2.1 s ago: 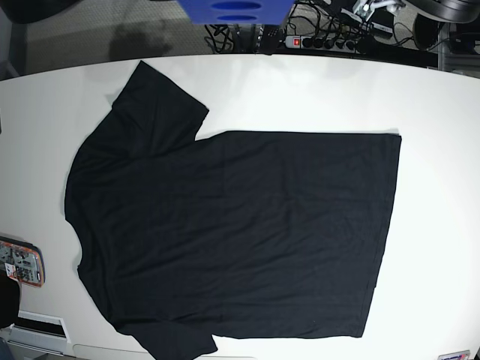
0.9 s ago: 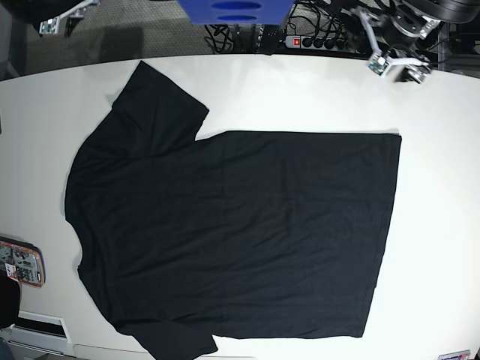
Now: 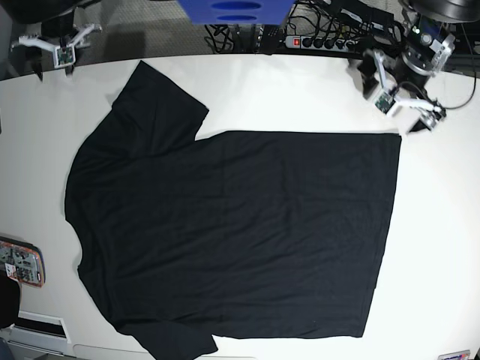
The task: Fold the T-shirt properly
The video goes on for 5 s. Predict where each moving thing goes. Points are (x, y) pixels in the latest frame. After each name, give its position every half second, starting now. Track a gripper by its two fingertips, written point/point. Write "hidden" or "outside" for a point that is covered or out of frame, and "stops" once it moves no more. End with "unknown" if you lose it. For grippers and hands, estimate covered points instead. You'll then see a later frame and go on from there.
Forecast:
robot's left gripper: (406, 141)/(369, 111) (411, 162)/(383, 128) (399, 175)/(374, 138) (398, 175)/(373, 138) (399, 175)/(375, 138) (399, 175)/(375, 138) (408, 178)/(383, 142) (407, 173)/(382, 137) (407, 169)/(382, 133) (417, 167)/(394, 131) (399, 161)/(384, 123)
robot's right gripper: (58, 66)/(35, 70) (97, 85)/(75, 94) (148, 69)/(128, 83) (149, 97)/(129, 110) (167, 63)/(149, 77) (167, 66)/(148, 80) (148, 70)/(128, 82) (140, 83)/(122, 93) (134, 87)/(133, 88) (135, 82)/(135, 82) (136, 79)/(135, 80)

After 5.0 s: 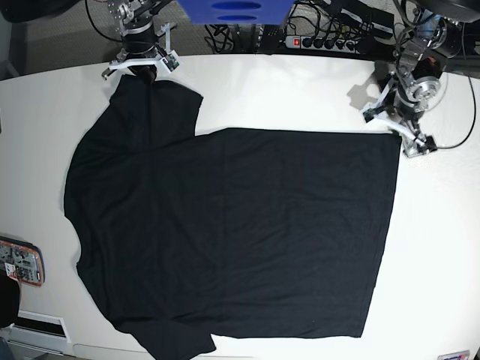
robot's left gripper: (399, 161)/(384, 123) (388, 154)/(383, 141) (394, 155)/(387, 131) (404, 153)/(398, 134) (386, 158)/(382, 135) (381, 152)/(379, 129) (390, 160)/(389, 137) (374, 147)/(374, 134) (375, 139)/(374, 138) (368, 138)/(368, 137) (377, 148)/(377, 147)
robot's right gripper: (136, 79)/(135, 80) (137, 80)/(136, 81) (137, 80)/(136, 81) (134, 78)/(133, 78) (134, 78)/(134, 78) (134, 80)/(134, 80) (134, 80)/(134, 80) (134, 80)/(134, 80) (138, 79)/(138, 79) (146, 72)/(146, 72) (124, 87)/(124, 87)

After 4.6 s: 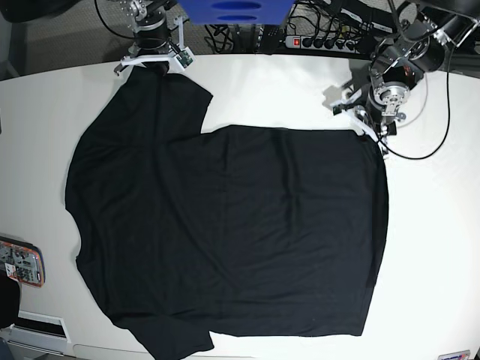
black T-shirt: (221, 220) (221, 225) (221, 230) (221, 240) (221, 252) (221, 260) stops
robot's left gripper: (364, 136)/(364, 134) (379, 150)/(379, 148) (382, 177)/(381, 176) (382, 221)/(382, 220) (374, 234)/(374, 233) (363, 255)/(362, 254) (395, 258)/(394, 257) (394, 256)/(394, 255) (387, 253)/(386, 252) (388, 250)/(387, 249) (397, 276)/(373, 246)
robot's right gripper: (146, 73)/(145, 73) (122, 91)/(121, 91) (113, 138)/(112, 138) (111, 179)/(110, 180) (103, 242)/(102, 242) (103, 233)/(103, 233) (104, 217)/(103, 217) (95, 216)/(95, 216) (105, 228)/(79, 243) (108, 228)/(74, 248) (111, 237)/(74, 254)

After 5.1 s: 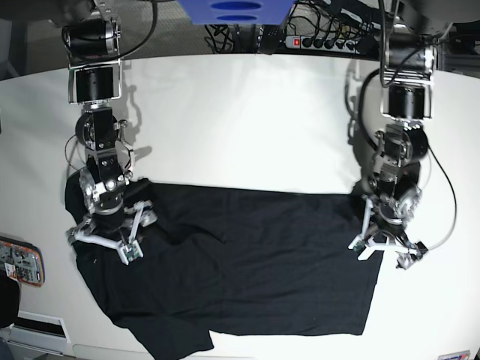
black T-shirt: (221, 263) (222, 263) (223, 257) (224, 241) (226, 228) (227, 224) (227, 224) (227, 223) (223, 211) (221, 206) (221, 205)
robot's left gripper: (395, 272)/(369, 242) (372, 243)/(333, 232) (365, 228)/(327, 219) (366, 197)/(327, 186) (385, 142)/(345, 136) (395, 161)/(351, 153) (388, 177)/(346, 171) (376, 158)/(336, 152) (382, 135)/(342, 130) (395, 124)/(354, 120) (368, 169)/(328, 160)
robot's right gripper: (120, 236)/(81, 251) (130, 223)/(89, 227) (140, 208)/(101, 210) (130, 186)/(90, 187) (133, 154)/(92, 157) (120, 138)/(78, 140) (115, 200)/(72, 198) (124, 164)/(84, 163) (121, 147)/(82, 143) (120, 133)/(81, 130) (121, 133)/(82, 130)

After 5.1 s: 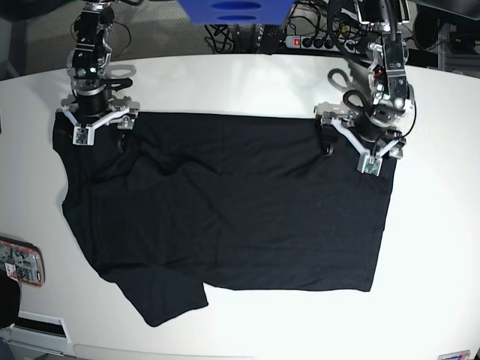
black T-shirt: (221, 205) (217, 198) (215, 196) (216, 191) (218, 187) (221, 179) (225, 170) (225, 164) (224, 161) stops
robot's left gripper: (367, 166)/(327, 157) (381, 131)/(342, 127) (384, 134)/(342, 127) (369, 172)/(330, 163) (378, 144)/(339, 135) (386, 122)/(346, 115) (390, 85)/(350, 78) (391, 80)/(351, 73) (393, 81)/(353, 72) (388, 100)/(346, 90) (389, 135)/(344, 123)
robot's right gripper: (120, 133)/(82, 130) (120, 119)/(81, 117) (121, 114)/(82, 112) (123, 114)/(84, 112) (123, 109)/(84, 106) (125, 102)/(86, 100) (124, 102)/(85, 101) (125, 88)/(85, 88) (125, 86)/(84, 87) (125, 87)/(84, 88) (126, 83)/(84, 85)

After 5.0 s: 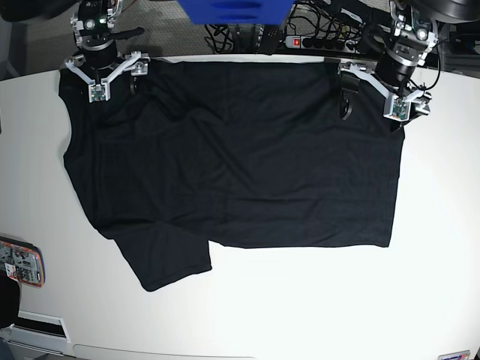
robot's left gripper: (389, 135)/(344, 123) (403, 194)/(358, 182) (422, 251)/(381, 248) (404, 245)/(368, 248) (413, 225)/(379, 227) (409, 233)/(373, 230) (400, 251)/(363, 242) (419, 249)/(381, 249) (419, 252)/(381, 251) (398, 262)/(359, 256) (332, 238)/(296, 211)
robot's right gripper: (126, 83)/(84, 85) (121, 129)/(77, 129) (145, 139)/(99, 143) (152, 145)/(106, 151) (152, 144)/(107, 150) (154, 136)/(108, 142) (153, 138)/(107, 144) (154, 129)/(108, 135) (154, 129)/(109, 135) (154, 130)/(108, 135) (156, 153)/(109, 157)

